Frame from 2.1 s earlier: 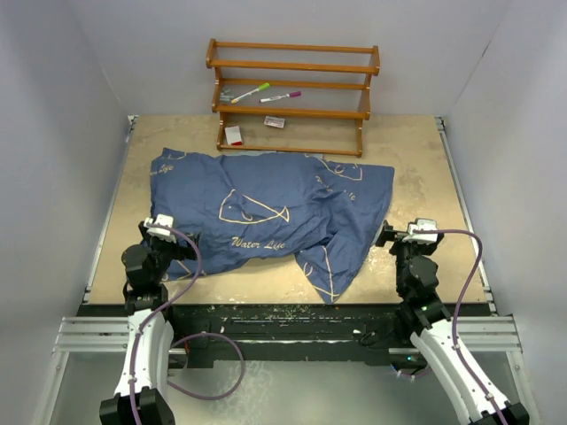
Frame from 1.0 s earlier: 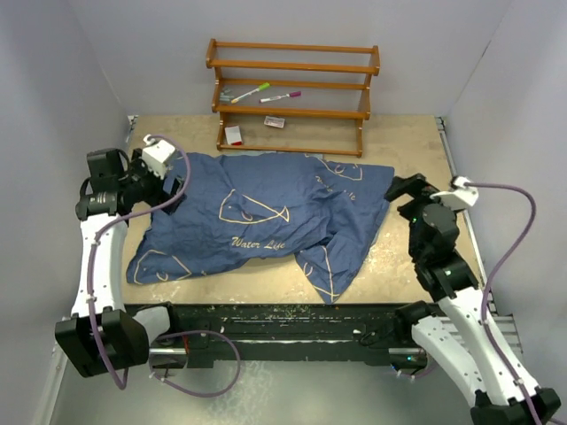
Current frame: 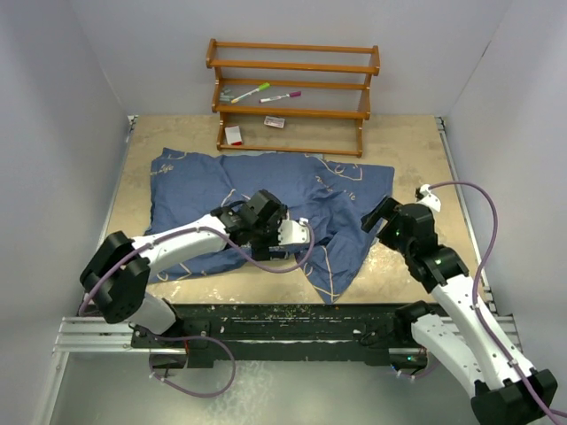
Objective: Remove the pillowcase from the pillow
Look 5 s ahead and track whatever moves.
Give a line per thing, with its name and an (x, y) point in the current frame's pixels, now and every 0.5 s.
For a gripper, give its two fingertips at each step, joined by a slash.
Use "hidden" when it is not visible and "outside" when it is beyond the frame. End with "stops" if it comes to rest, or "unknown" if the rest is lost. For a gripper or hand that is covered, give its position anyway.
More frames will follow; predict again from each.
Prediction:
blue pillowcase: (264, 215) (263, 212) (255, 208) (237, 232) (235, 242) (238, 231) (256, 202) (265, 214) (264, 221) (260, 204) (251, 174)
robot's left gripper: (270, 222)/(270, 253) (270, 223)/(270, 223) (229, 183)/(229, 183) (214, 208)/(214, 208) (212, 215)/(212, 215) (207, 189)/(212, 210) (213, 166)/(224, 212) (220, 165)/(227, 207) (231, 191)/(231, 192) (244, 167)/(244, 167) (230, 138)/(230, 138)
robot's right gripper: (364, 218)/(390, 233) (365, 212)/(391, 228) (345, 200)/(372, 206) (296, 217)/(315, 189) (251, 238)/(257, 200) (250, 193)/(251, 191) (263, 154)/(265, 151) (257, 185)/(259, 182) (242, 195)/(244, 192) (308, 193)/(327, 157) (271, 237)/(286, 205)

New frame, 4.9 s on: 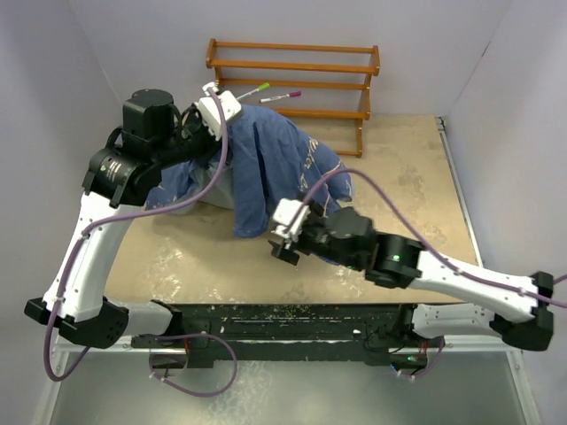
blue pillowcase: (252, 173) (246, 181) (247, 184) (258, 195) (255, 200) (251, 233) (236, 239) (236, 200) (233, 200) (232, 209) (231, 210)
robot's left gripper: (231, 138)/(231, 138) (225, 150)/(225, 150) (221, 170)/(221, 170) (221, 204)/(221, 204) (223, 213)/(223, 213) (230, 202)/(230, 202) (239, 153)/(239, 153) (241, 165)/(241, 165) (236, 172)/(236, 172) (233, 177)/(233, 177) (231, 177)/(231, 177)
robot's right gripper: (270, 238)/(285, 205) (296, 179)/(296, 178) (303, 132)/(303, 132) (273, 83)/(273, 83) (249, 93)/(250, 93) (300, 121)/(305, 122) (330, 122)/(351, 106) (273, 257)/(282, 226) (282, 231)/(299, 207) (266, 250)/(273, 228) (266, 280)/(268, 250)

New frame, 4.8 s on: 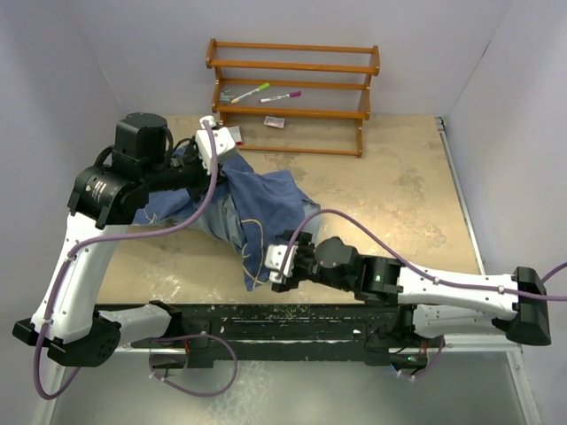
blue pillowcase: (232, 211) (230, 209) (235, 210) (237, 206) (235, 213) (231, 211) (228, 209) (226, 204) (233, 192) (237, 183) (242, 183)
cream pillow with bear print: hidden hidden hidden (254, 222) (253, 224) (249, 220) (246, 217) hidden (260, 189) (257, 185) (257, 185)
robot's left gripper: (231, 178)/(231, 178) (230, 177)/(230, 177) (230, 187)/(230, 187) (231, 197)/(231, 197) (231, 193)/(231, 193) (236, 176)/(236, 176) (234, 178)/(234, 178) (231, 182)/(231, 182) (201, 166)/(218, 208) (196, 138)/(215, 191) (205, 172)/(208, 178)
robot's right gripper: (268, 269)/(274, 238) (263, 253)/(264, 249) (290, 151)/(290, 151) (243, 110)/(243, 110) (296, 145)/(315, 136) (283, 235)/(293, 215) (262, 258)/(268, 232) (254, 237)/(256, 229) (267, 172)/(268, 171) (250, 163)/(251, 162) (245, 168)/(246, 167)

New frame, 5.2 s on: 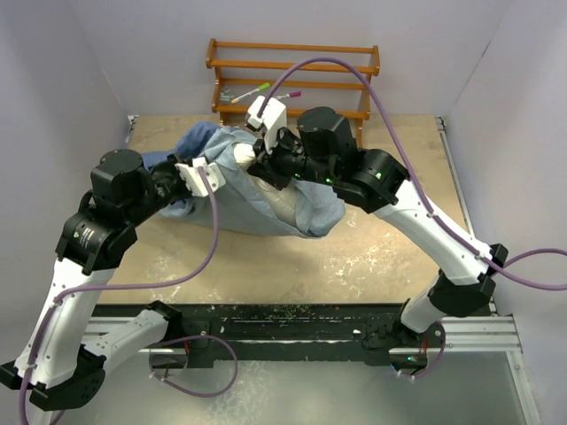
blue pillowcase: (245, 185) (257, 198) (231, 189) (215, 204) (213, 216) (216, 213) (209, 215) (205, 221) (203, 222) (211, 212) (217, 209)
cream pillow with bear print: (259, 186) (276, 188) (245, 183) (233, 198) (234, 205) (235, 199) (231, 197) (230, 200) (231, 195) (236, 180) (239, 175)
robot's left gripper: (195, 161)/(195, 161) (186, 167)/(190, 174) (198, 119)/(218, 173) (219, 153)/(228, 195) (224, 172)/(228, 186) (226, 173)/(226, 173) (221, 169)/(221, 170) (218, 172)/(218, 173) (205, 148)/(205, 148) (210, 140)/(210, 141) (213, 139)/(213, 139)
robot's right gripper: (250, 166)/(251, 165) (286, 158)/(287, 157) (242, 159)/(242, 158) (232, 175)/(232, 174) (231, 176)/(231, 175) (292, 175)/(306, 162) (304, 190)/(312, 184) (317, 194)/(317, 194) (332, 222)/(332, 222) (324, 215)/(338, 211) (319, 183)/(336, 170)

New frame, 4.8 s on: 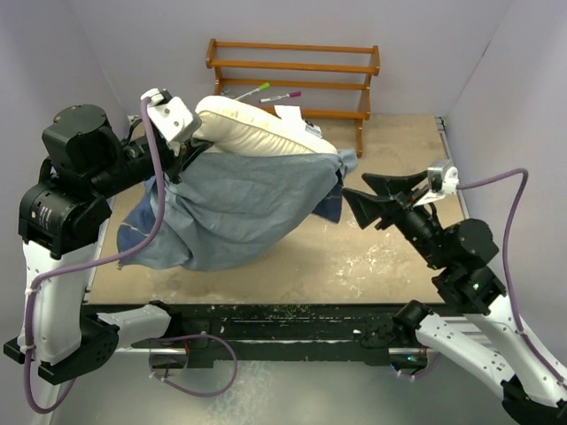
blue pillowcase: (225, 205) (207, 212) (212, 212) (213, 211) (210, 215) (208, 224) (212, 230) (211, 242) (210, 247) (237, 232) (253, 229)
cream pillow with bear print: (243, 173) (234, 177) (236, 176) (237, 175) (237, 175) (241, 179) (247, 189) (251, 208) (253, 216) (268, 205) (283, 206)
robot's left gripper: (211, 138)/(212, 138) (212, 140)/(212, 141) (210, 139)/(211, 140) (210, 139)/(211, 140) (210, 139)/(210, 140) (219, 143)/(220, 144) (216, 131)/(216, 132) (227, 176)/(227, 177) (228, 182)/(228, 183) (208, 174)/(221, 211) (188, 194)/(200, 221)
robot's right gripper: (340, 187)/(359, 173) (312, 184)/(317, 181) (319, 210)/(319, 210) (306, 208)/(316, 199) (307, 205)/(307, 205) (309, 242)/(309, 242) (297, 197)/(311, 177) (263, 174)/(280, 136) (247, 203)/(252, 167) (270, 168)/(271, 166) (286, 172)/(288, 169)

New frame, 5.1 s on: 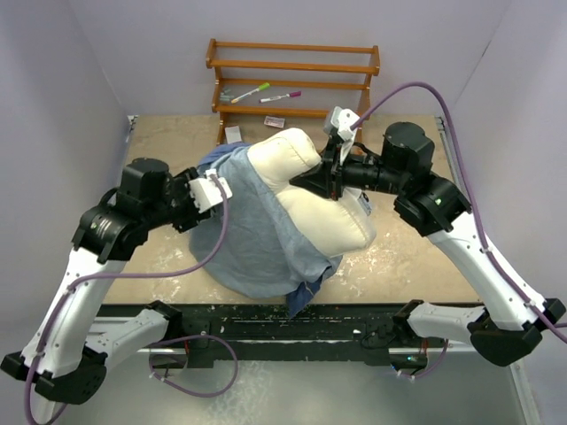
blue pillowcase: (255, 229) (259, 231) (234, 224) (205, 215) (199, 221) (195, 225) stops
cream pillow with bear print: (287, 207) (299, 210) (295, 192) (317, 167) (392, 149) (412, 171) (337, 197) (316, 211) stops
robot's left gripper: (195, 190)/(205, 211) (204, 197)/(204, 197) (154, 181)/(154, 181) (119, 184)/(119, 184) (103, 161)/(111, 164) (131, 145)/(159, 162) (131, 146)/(160, 163) (142, 167)/(171, 179) (155, 206)/(184, 211) (168, 225)/(195, 232) (168, 224)/(195, 230)
robot's right gripper: (292, 177)/(293, 174) (304, 182)/(305, 179) (330, 170)/(332, 166) (381, 147)/(384, 143) (418, 129)/(423, 127) (416, 136)/(420, 135) (276, 193)/(290, 182) (270, 156)/(298, 148) (356, 197)/(389, 204) (408, 218)/(437, 239) (402, 229)/(431, 247)

